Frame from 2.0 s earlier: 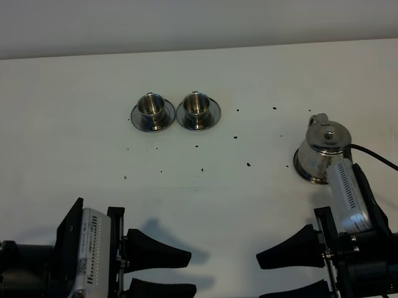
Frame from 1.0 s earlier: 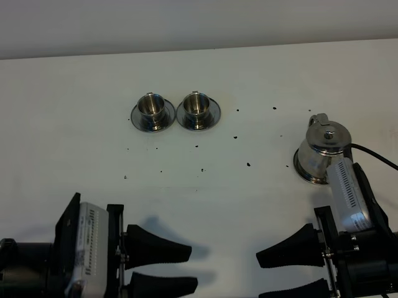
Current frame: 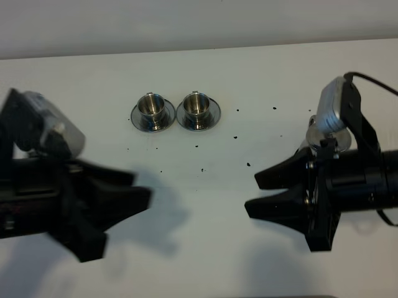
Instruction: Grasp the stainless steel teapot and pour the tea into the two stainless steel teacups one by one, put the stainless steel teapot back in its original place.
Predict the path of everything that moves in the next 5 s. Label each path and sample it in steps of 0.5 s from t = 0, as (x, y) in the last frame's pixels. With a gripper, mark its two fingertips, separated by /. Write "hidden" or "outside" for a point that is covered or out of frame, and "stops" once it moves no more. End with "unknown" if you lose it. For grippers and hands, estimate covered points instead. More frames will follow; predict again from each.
right gripper: (257, 181)/(247, 209) (256, 154)/(244, 179) (257, 146)/(243, 171) (257, 145)/(243, 171) (259, 138)/(244, 163) (267, 104)/(249, 125) (273, 72)/(258, 82) (287, 55)/(268, 62) (310, 55)/(280, 71) (328, 89)/(300, 105) (328, 98)/(300, 114)

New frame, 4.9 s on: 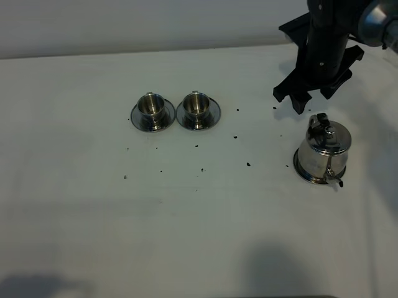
stainless steel teapot: (323, 150) (324, 150) (328, 148) (328, 148) (328, 148) (328, 147) (328, 147) (328, 147) (329, 147) (330, 148) (332, 149)
round steel teapot saucer: (320, 163) (320, 163) (320, 163) (319, 162) (319, 162) (319, 162) (319, 160) (320, 158) (322, 157) (325, 158) (327, 158)
right gripper: (327, 97)/(299, 112) (333, 103)/(307, 119) (350, 100)/(321, 115) (350, 99)/(321, 112) (350, 98)/(322, 111) (356, 101)/(327, 114) (367, 107)/(338, 120) (387, 112)/(356, 124) (392, 119)/(360, 130) (395, 131)/(365, 143) (397, 144)/(369, 155)

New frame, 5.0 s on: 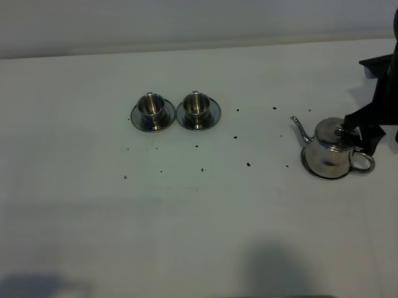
stainless steel teapot: (332, 149) (332, 149) (332, 149) (332, 149) (331, 149) (325, 148) stops
right gripper: (397, 143)/(369, 155) (397, 153)/(368, 164) (397, 161)/(371, 171) (397, 156)/(382, 168) (396, 147)/(369, 160) (386, 154)/(356, 166) (378, 158)/(345, 168) (369, 160)/(335, 168) (360, 162)/(324, 168) (353, 167)/(317, 171) (350, 172)/(317, 177)

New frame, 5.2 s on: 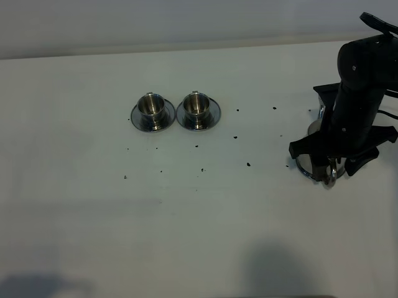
stainless steel teapot: (323, 147) (321, 145) (320, 142) (319, 141) (321, 140) (317, 133) (306, 122) (278, 87) (254, 83) (249, 96) (246, 99)
right gripper: (350, 175)/(318, 180) (346, 173)/(322, 179) (342, 173)/(327, 177) (341, 173)/(329, 177) (343, 172)/(332, 175) (340, 164)/(330, 167) (330, 154)/(320, 157) (303, 116)/(295, 119) (283, 106)/(276, 110) (281, 111)/(276, 116) (280, 108)/(275, 115)

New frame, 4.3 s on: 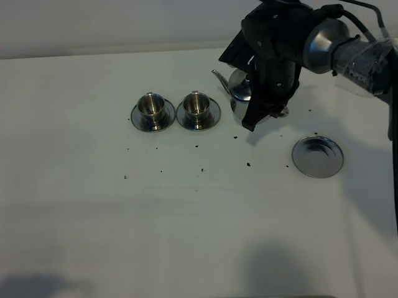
stainless steel teapot: (249, 96) (247, 98) (245, 101) (242, 98) (240, 94) (237, 89) (237, 86) (236, 83) (234, 81) (233, 79) (232, 78)
right gripper: (282, 112)/(276, 117) (280, 109)/(276, 116) (279, 107)/(275, 114) (277, 99)/(274, 106) (276, 89)/(272, 96) (274, 79)/(271, 86) (272, 73)/(269, 80) (271, 67)/(268, 74) (269, 63)/(267, 70) (267, 59)/(266, 66) (266, 54)/(265, 61)

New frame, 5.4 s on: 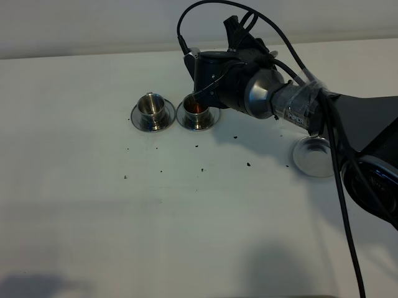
stainless steel teapot: (231, 77) (230, 75) (231, 76) (231, 78) (229, 82) (224, 90) (219, 97) (212, 99) (202, 93) (191, 76) (186, 75)
right gripper: (266, 52)/(264, 58) (265, 48)/(263, 55) (266, 56)/(264, 62) (267, 63)/(265, 70) (264, 76)/(261, 83) (257, 96)/(252, 102) (250, 115)/(244, 121) (243, 119)/(236, 125) (236, 110)/(229, 116) (229, 83)/(224, 91) (221, 69)/(218, 76)

